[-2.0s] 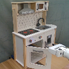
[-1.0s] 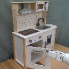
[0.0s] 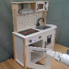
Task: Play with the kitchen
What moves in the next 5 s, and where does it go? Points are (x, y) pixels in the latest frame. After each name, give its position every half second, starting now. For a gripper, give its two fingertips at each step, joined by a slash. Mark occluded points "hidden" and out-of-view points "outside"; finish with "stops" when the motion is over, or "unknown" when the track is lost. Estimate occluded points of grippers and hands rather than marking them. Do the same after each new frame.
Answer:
white oven door with window: (39, 58) (39, 58) (39, 58) (39, 58) (39, 58) (39, 58) (39, 58) (38, 57) (38, 56) (37, 54) (35, 53)
gripper: (45, 51)/(47, 52) (44, 52)/(46, 55) (44, 53)/(46, 56) (43, 54)/(45, 57) (42, 55)/(44, 59) (42, 54)/(44, 59) (45, 53)/(46, 58) (46, 51)/(48, 56) (44, 49)/(46, 54) (42, 47)/(44, 52) (40, 45)/(42, 50)

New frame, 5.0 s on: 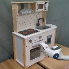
gripper: (40, 45)/(42, 50) (39, 45)/(41, 50) (41, 44)/(43, 49) (43, 43)/(45, 47) (43, 41)/(46, 46) (43, 40)/(46, 43) (43, 39)/(46, 42) (43, 40)/(47, 42) (43, 40)/(47, 42) (43, 40)/(47, 40) (42, 39)/(46, 39)

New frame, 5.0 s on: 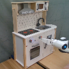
gripper: (42, 39)/(46, 39) (40, 38)/(44, 38) (37, 39)/(41, 38) (35, 40)/(39, 38) (33, 41)/(37, 39) (31, 41)/(35, 39) (28, 42)/(32, 40) (29, 42)/(31, 41) (30, 41)/(30, 41) stops

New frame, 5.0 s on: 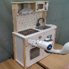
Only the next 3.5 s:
gripper: (30, 41)/(30, 41) (30, 41)/(30, 41) (30, 41)/(30, 41) (30, 41)/(30, 41) (30, 41)/(30, 41) (30, 40)/(31, 42) (30, 38)/(32, 42) (33, 37)/(35, 42)

